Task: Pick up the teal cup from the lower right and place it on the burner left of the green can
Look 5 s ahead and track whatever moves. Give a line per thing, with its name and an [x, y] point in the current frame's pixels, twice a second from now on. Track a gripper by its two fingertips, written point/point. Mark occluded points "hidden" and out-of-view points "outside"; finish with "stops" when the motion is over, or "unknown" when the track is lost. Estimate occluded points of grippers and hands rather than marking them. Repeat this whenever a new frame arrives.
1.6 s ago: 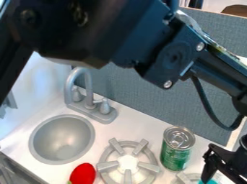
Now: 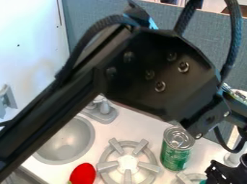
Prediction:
teal cup: [206, 183] [203, 183] [192, 179] [168, 167] [144, 155] [135, 144] [130, 142] [127, 145] [127, 149] [128, 152] [128, 155]
black robot gripper: outside outside outside outside [148, 153]/[154, 166] [139, 143]/[144, 154] [134, 141]/[138, 152] [130, 144]/[135, 154] [130, 148]/[135, 158] [131, 151]/[136, 162] [129, 153]/[139, 163]

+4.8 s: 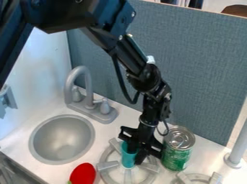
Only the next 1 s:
black robot gripper: [131, 154]/[137, 164] [125, 151]/[143, 162] [122, 150]/[146, 161]

